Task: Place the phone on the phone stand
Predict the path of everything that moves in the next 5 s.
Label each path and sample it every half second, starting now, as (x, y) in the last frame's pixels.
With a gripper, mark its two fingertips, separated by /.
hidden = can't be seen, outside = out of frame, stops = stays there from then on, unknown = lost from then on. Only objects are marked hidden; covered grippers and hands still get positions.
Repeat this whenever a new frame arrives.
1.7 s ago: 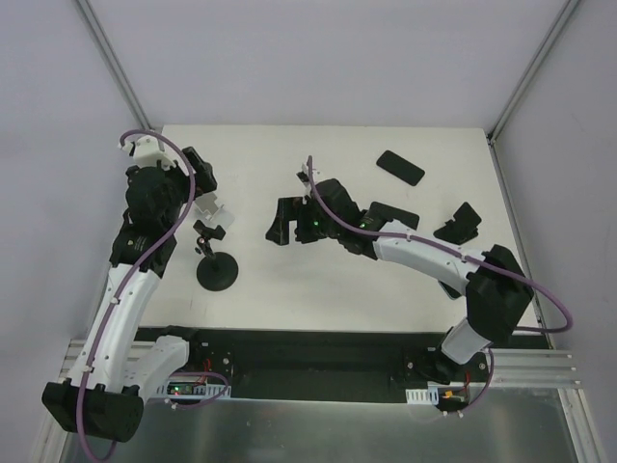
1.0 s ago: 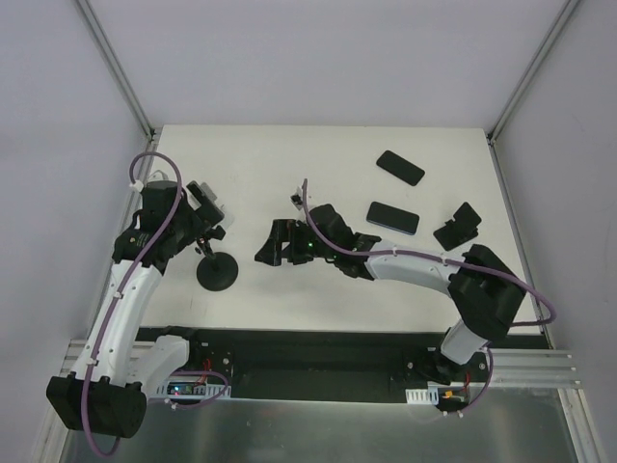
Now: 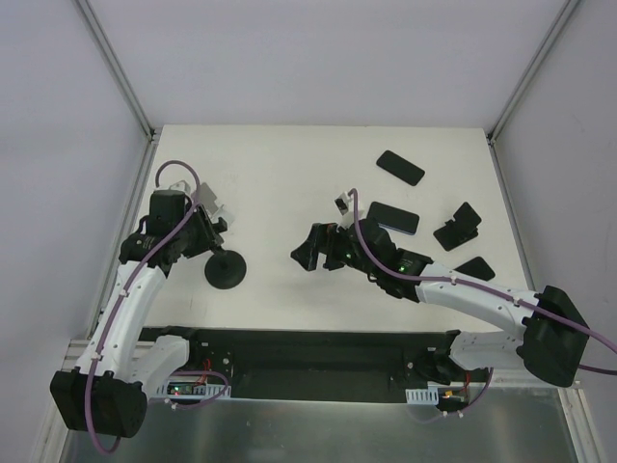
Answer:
black round-base clamp phone stand: (223, 256) (249, 255) (278, 254) (306, 253) (305, 252) (303, 244) (301, 237) stops
robot's left gripper: (212, 243)/(222, 239) (250, 243)/(259, 245) (295, 237)/(303, 243) (278, 228)/(296, 246) (261, 214)/(283, 230) (259, 213)/(282, 228) (259, 213)/(282, 227) (271, 218)/(291, 232) (278, 225)/(297, 238) stops
robot's right gripper: (292, 254)/(318, 249) (299, 257)/(326, 248) (334, 253)/(356, 253) (326, 229)/(346, 232) (314, 234)/(330, 224) (314, 241)/(315, 241) (296, 236)/(306, 233) (309, 245)/(342, 234) (390, 222)/(422, 229) (460, 261)/(481, 290) (457, 269)/(478, 296)

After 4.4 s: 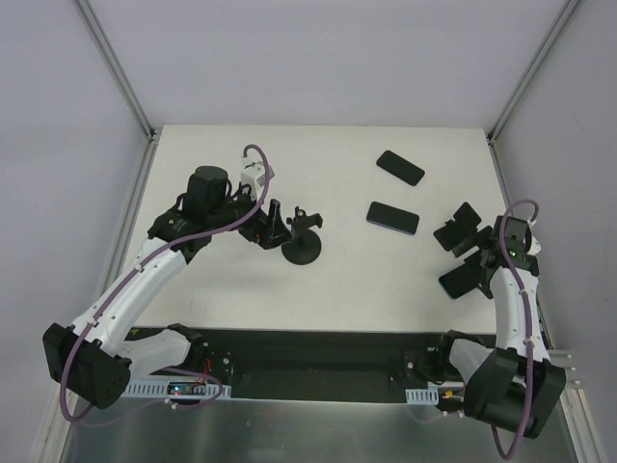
black phone with light blue edge: (467, 278) (467, 278) (467, 278) (468, 279) (457, 278) (428, 275) (408, 256) (379, 235) (346, 228) (329, 227) (314, 225)
robot's left gripper: (275, 222)/(295, 236) (277, 223)/(295, 239) (277, 222)/(295, 237) (277, 220)/(294, 235) (278, 221)/(295, 235) (274, 219)/(293, 233) (290, 184)/(307, 195) (307, 202)/(321, 214) (317, 208)/(328, 225) (325, 217)/(330, 223) (326, 223)/(327, 223)
robot's right gripper: (457, 256)/(479, 283) (459, 266)/(480, 293) (453, 269)/(473, 296) (456, 272)/(471, 295) (453, 269)/(464, 289) (418, 270)/(433, 286) (401, 258)/(418, 269) (371, 242)/(391, 242) (331, 245)/(354, 238) (317, 245)/(341, 236) (319, 241)/(343, 231)

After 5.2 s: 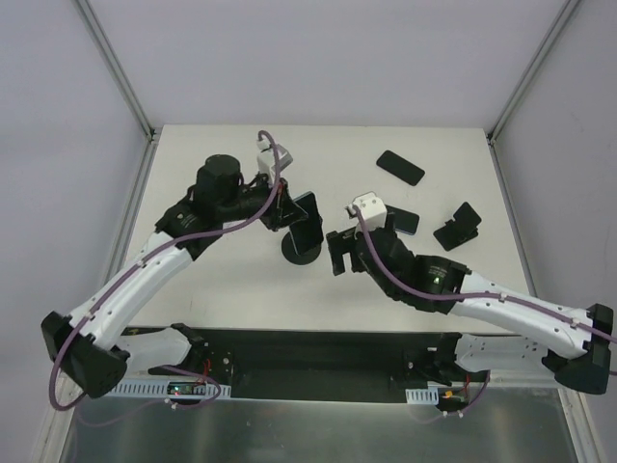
black round-base clamp phone stand: (302, 237) (302, 237) (302, 237) (302, 238) (301, 241) (301, 247) (301, 248) (302, 246) (303, 238) (289, 234) (277, 225)
black phone with light blue edge: (306, 223) (260, 197) (276, 206) (288, 214) (309, 242) (329, 240) (323, 237) (319, 235) (306, 229) (290, 220) (280, 211)
robot's left gripper: (307, 212)/(308, 213) (258, 190)/(259, 190) (273, 198)/(274, 200) (288, 209)/(289, 211) (307, 245)/(307, 247) (335, 233)/(335, 235) (326, 228)/(326, 229) (325, 227)/(325, 229) (303, 218)/(304, 219) (298, 218)/(300, 220) (281, 204)/(282, 205)
robot's right gripper: (331, 246)/(367, 232) (328, 239)/(344, 231) (314, 228)/(323, 222) (319, 219)/(319, 219) (319, 218)/(319, 218) (317, 224)/(317, 224) (318, 225)/(318, 224) (320, 225)/(320, 225) (319, 219)/(319, 219) (318, 228)/(321, 228) (303, 255)/(337, 246)

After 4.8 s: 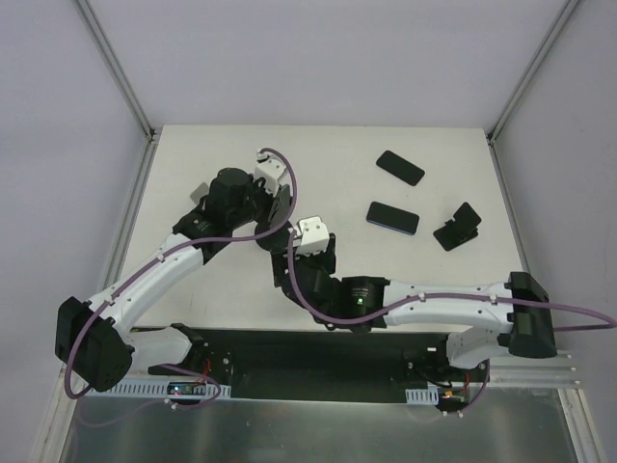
black round-base clamp phone stand: (275, 225) (279, 226) (279, 187) (279, 159) (278, 162) (273, 169) stops
black phone with light blue edge: (279, 207) (281, 214) (278, 170) (274, 138) (274, 141) (270, 149) stops
silver folding phone stand: (212, 207) (212, 207) (212, 207) (212, 207) (212, 207) (212, 207) (212, 207) (212, 207) (213, 207) (218, 207) (257, 230)
robot's left gripper: (283, 202)/(285, 203) (284, 211)/(285, 213) (279, 163)/(279, 165) (275, 130)/(275, 131) (275, 130)/(275, 131) (272, 132)/(274, 138) (246, 100)/(264, 125) (197, 164)/(227, 153) (192, 204)/(211, 194) (207, 194)/(208, 194) (263, 221)/(264, 221)
robot's right gripper: (278, 253)/(310, 245) (324, 270)/(356, 259) (348, 296)/(374, 276) (347, 283)/(373, 266) (345, 282)/(369, 267) (345, 284)/(370, 269) (351, 284)/(376, 270) (364, 283)/(392, 275) (379, 286)/(406, 280) stops

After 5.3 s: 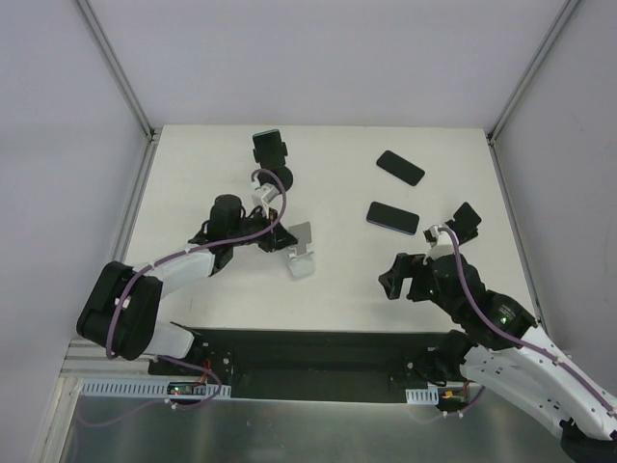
silver folding phone stand: (301, 250) (305, 258) (305, 258) (305, 258) (305, 258) (309, 239) (316, 191) (313, 165) stops
robot's left gripper: (297, 238)/(298, 239) (276, 222)/(298, 230) (250, 176)/(278, 180) (194, 180)/(224, 169) (183, 184)/(208, 169) (182, 188)/(200, 169) (187, 188)/(202, 169) (193, 185)/(204, 168) (194, 185)/(205, 167) (198, 184)/(208, 168) (218, 147)/(227, 134)
robot's right gripper: (381, 277)/(412, 274) (389, 277)/(422, 276) (341, 259)/(372, 249) (297, 244)/(329, 237) (286, 242)/(319, 236) (294, 236)/(316, 231) (310, 154)/(332, 153) (305, 153)/(326, 150) (307, 154)/(337, 151) (376, 168)/(403, 173) (377, 200)/(402, 205)

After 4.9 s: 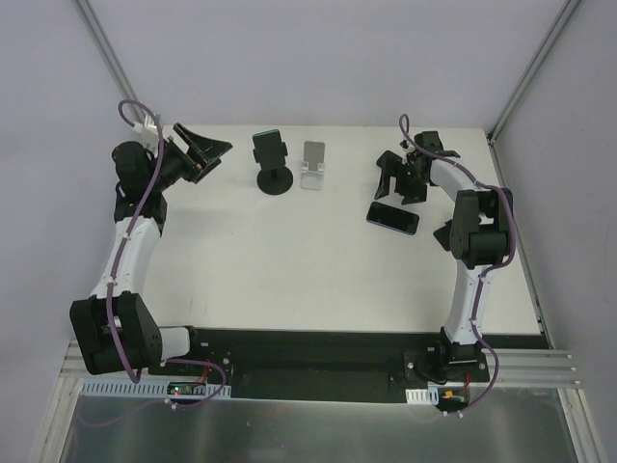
black phone with dark blue edge: (392, 218) (392, 219) (382, 232) (378, 237) (378, 237) (378, 237) (366, 230) (354, 201) (334, 161) (316, 151) hidden
robot's left gripper: (219, 157)/(229, 143) (224, 150)/(233, 140) (221, 158)/(231, 148) (218, 158)/(227, 148) (218, 159)/(227, 148) (216, 161)/(225, 147) (214, 160)/(222, 145) (209, 160)/(216, 145) (204, 160)/(209, 144) stops
robot's right gripper: (377, 197)/(402, 202) (376, 204)/(401, 209) (366, 233)/(393, 237) (368, 237)/(397, 231) (365, 246)/(393, 239) (369, 244)/(391, 239) (358, 239)/(379, 233) (344, 206)/(365, 206) (327, 142)/(349, 146) (305, 149)/(327, 151) (303, 149)/(324, 150)

